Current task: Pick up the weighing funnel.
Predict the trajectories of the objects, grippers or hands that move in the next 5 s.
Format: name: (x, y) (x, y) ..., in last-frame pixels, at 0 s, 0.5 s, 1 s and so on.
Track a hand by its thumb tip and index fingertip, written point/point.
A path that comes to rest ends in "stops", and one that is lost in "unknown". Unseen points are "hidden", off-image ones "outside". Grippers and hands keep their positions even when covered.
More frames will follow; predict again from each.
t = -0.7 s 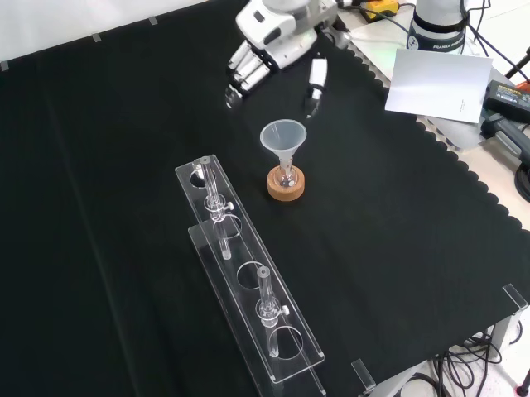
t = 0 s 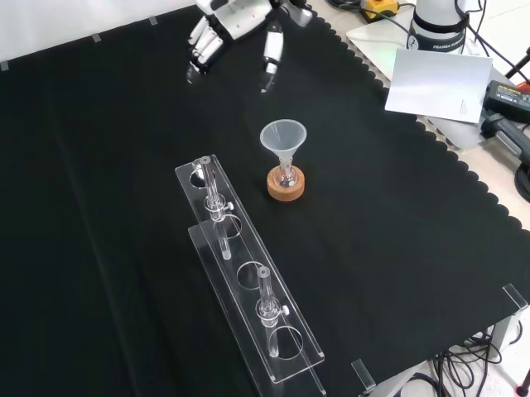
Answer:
white robot hand: (263, 91)/(190, 80) (238, 88)/(171, 77) (226, 112)/(163, 107) (227, 136)/(167, 135) (230, 153)/(174, 155) (227, 164)/(175, 166) (223, 167)/(173, 169) (223, 169)/(174, 172) (224, 171)/(176, 174) stops

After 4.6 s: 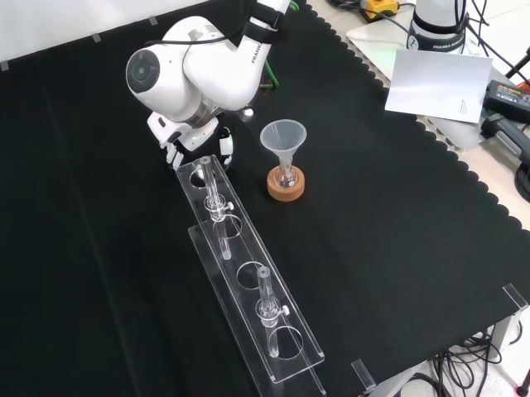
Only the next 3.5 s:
small clear glass weighing funnel: (200, 172) (201, 172) (202, 171) (203, 171) (199, 158) (195, 146) (197, 126) (198, 111)
white robot hand: (223, 172)/(178, 175) (222, 172)/(181, 173) (221, 173)/(183, 172) (219, 173)/(185, 171) (214, 160)/(182, 157) (210, 147)/(178, 142) (212, 128)/(179, 122) (214, 113)/(180, 107)

